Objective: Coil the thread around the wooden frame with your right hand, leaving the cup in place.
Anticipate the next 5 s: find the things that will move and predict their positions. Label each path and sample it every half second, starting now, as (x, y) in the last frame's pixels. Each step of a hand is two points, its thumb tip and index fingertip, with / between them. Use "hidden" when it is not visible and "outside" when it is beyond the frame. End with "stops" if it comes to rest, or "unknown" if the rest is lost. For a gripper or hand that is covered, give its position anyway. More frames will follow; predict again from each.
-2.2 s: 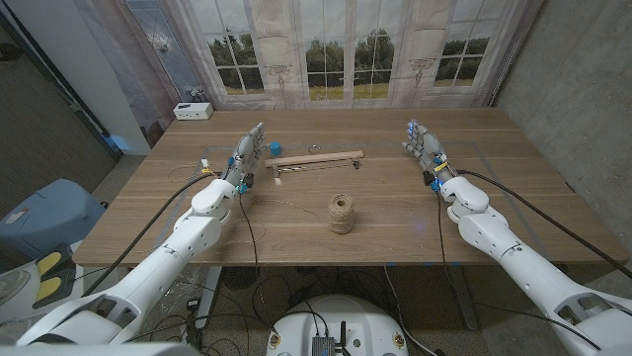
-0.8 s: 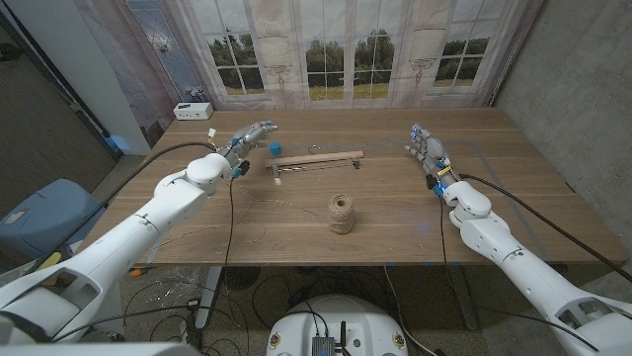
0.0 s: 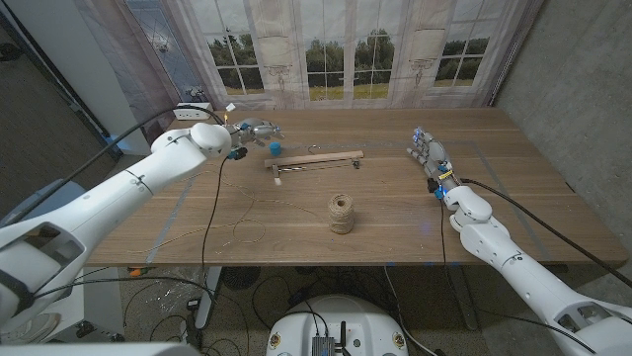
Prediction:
left robot hand: (265, 145)/(282, 136) (261, 144)/(280, 140) (257, 142)/(278, 142) (258, 140)/(279, 144) (263, 145)/(283, 150) (268, 150)/(287, 154) (272, 154)/(291, 159) (275, 158)/(293, 163) (278, 161)/(293, 166) (281, 162)/(293, 164) (285, 163)/(292, 159)

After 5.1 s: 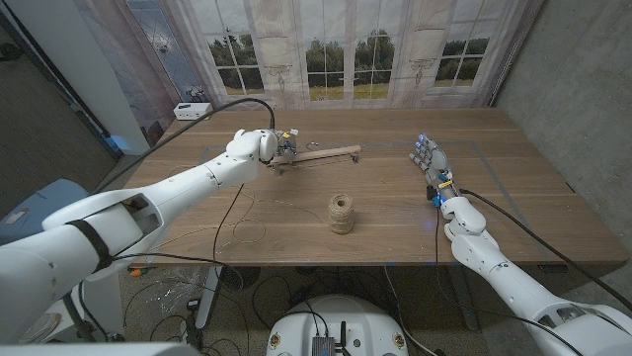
wooden clip hanger: (313, 157) (315, 159) (316, 156) (315, 149) (314, 142) (314, 137) (316, 135) stops
left robot hand: (285, 163)/(291, 158) (286, 164)/(294, 158) (286, 161)/(295, 154) (286, 152)/(294, 144) (285, 143)/(293, 134) (285, 138)/(293, 128) (285, 136)/(293, 124) (285, 135)/(295, 123) stops
right robot hand: (410, 155)/(420, 137) (413, 157)/(422, 140) (415, 157)/(423, 141) (409, 160)/(415, 143) (403, 164)/(405, 145) (398, 172)/(391, 153) (377, 168)/(383, 159) (365, 175)/(374, 166) (354, 185)/(365, 172) (344, 193)/(355, 176) (337, 201)/(347, 179)

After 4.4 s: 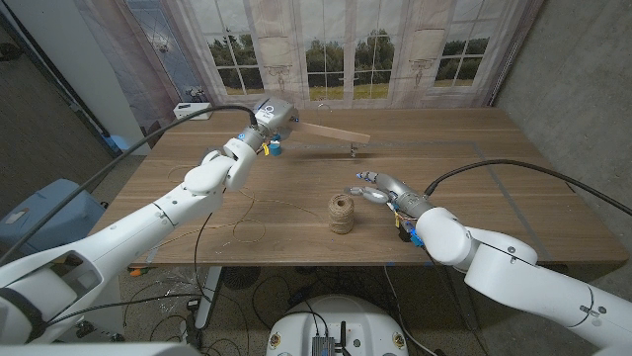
wooden clip hanger: (321, 133) (318, 133) (316, 133) (316, 132) (315, 131) (315, 130) (315, 129) (316, 125) (317, 120) stops
spool of jute twine: (341, 214) (341, 214) (341, 214) (340, 214) (339, 216) (338, 220) (341, 216) (346, 198) (349, 181) (349, 162) (352, 146)
right robot hand: (346, 191)/(357, 175) (338, 199)/(349, 178) (331, 208)/(340, 182) (325, 215)/(328, 185) (322, 219)/(320, 190) (323, 224)/(321, 199) (327, 218)/(327, 201) (330, 201)/(332, 186) (333, 183)/(336, 168) (335, 164)/(340, 148) (338, 145)/(345, 132)

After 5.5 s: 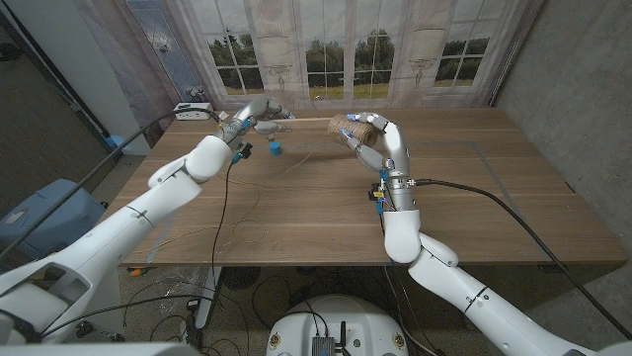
wooden clip hanger: (318, 122) (321, 129) (323, 135) (324, 141) (323, 143) (323, 142) (324, 136) (325, 128) (326, 121) (324, 113) (320, 105)
spool of jute twine: (353, 131) (367, 116) (376, 99) (384, 81) (387, 61) (396, 52) (409, 62) (416, 86) (418, 113) (412, 135) (406, 152)
left robot hand: (290, 130)/(293, 117) (290, 133)/(295, 121) (290, 135)/(296, 125) (290, 138)/(296, 129) (289, 139)/(295, 130) (285, 138)/(292, 128) (283, 135)/(290, 124) (283, 131)/(289, 118) (282, 126)/(288, 113) (281, 121)/(286, 107) (279, 117)/(283, 102)
right robot hand: (341, 131)/(349, 117) (357, 115)/(364, 100) (369, 97)/(376, 83) (378, 78)/(385, 64) (379, 57)/(387, 41) (388, 47)/(396, 32) (401, 54)/(409, 43) (409, 78)/(416, 68) (410, 106)/(418, 98) (405, 128)/(413, 121) (399, 145)/(407, 137)

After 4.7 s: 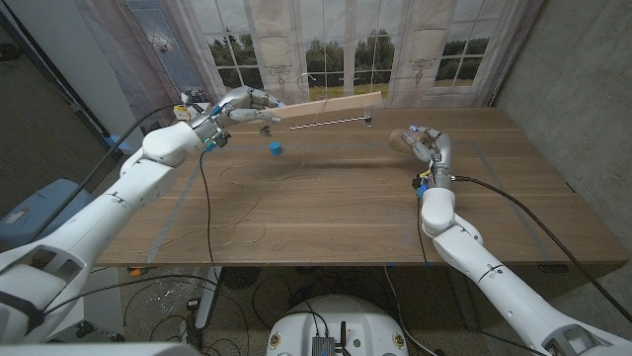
wooden clip hanger: (322, 109) (319, 103) (319, 102) (320, 101) (320, 102) (322, 111) (323, 124) (323, 135) (323, 143) stops
spool of jute twine: (410, 142) (404, 158) (394, 164) (384, 169) (374, 165) (368, 151) (363, 131) (363, 105) (369, 80) (378, 67) (391, 68)
left robot hand: (279, 119)/(284, 105) (278, 116)/(281, 101) (280, 115)/(283, 100) (281, 115)/(284, 99) (282, 116)/(285, 100) (284, 121)/(287, 108) (286, 129)/(290, 117) (288, 136)/(293, 125) (287, 140)/(294, 130) stops
right robot hand: (403, 135)/(411, 128) (397, 151)/(404, 143) (390, 155)/(392, 148) (383, 160)/(380, 152) (378, 157)/(366, 148) (373, 146)/(356, 135) (368, 126)/(352, 114) (366, 99)/(352, 87) (370, 72)/(359, 61) (379, 57)/(372, 47) (390, 57)/(387, 48)

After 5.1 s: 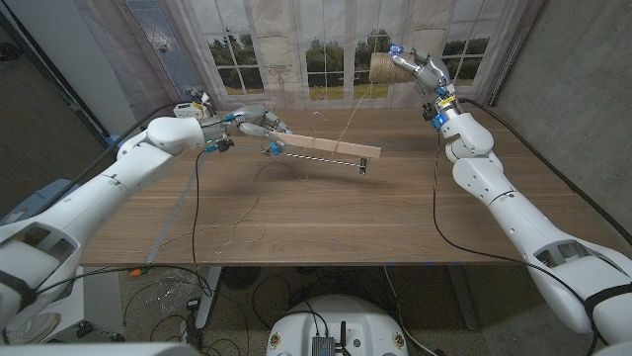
wooden clip hanger: (323, 147) (324, 141) (325, 133) (325, 122) (324, 112) (322, 103) (320, 99) (320, 102) (321, 113) (322, 124) (324, 132)
spool of jute twine: (393, 68) (400, 91) (405, 113) (399, 136) (394, 156) (388, 168) (383, 170) (378, 161) (373, 146) (369, 127) (370, 103)
left robot hand: (283, 142)/(291, 132) (283, 139)/(290, 127) (282, 134)/(289, 122) (282, 127)/(288, 114) (282, 121)/(287, 107) (282, 116)/(285, 101) (282, 113)/(284, 98) (283, 115)/(286, 100) (286, 121)/(290, 109) (289, 128)/(293, 116) (289, 134)/(294, 122)
right robot hand: (392, 57)/(390, 48) (400, 81)/(399, 73) (404, 104)/(405, 98) (398, 127)/(399, 121) (391, 147)/(392, 142) (385, 158)/(384, 152) (383, 161)/(378, 154) (381, 154)/(372, 145) (375, 140)/(364, 131) (371, 122)/(360, 110) (371, 98)/(362, 84)

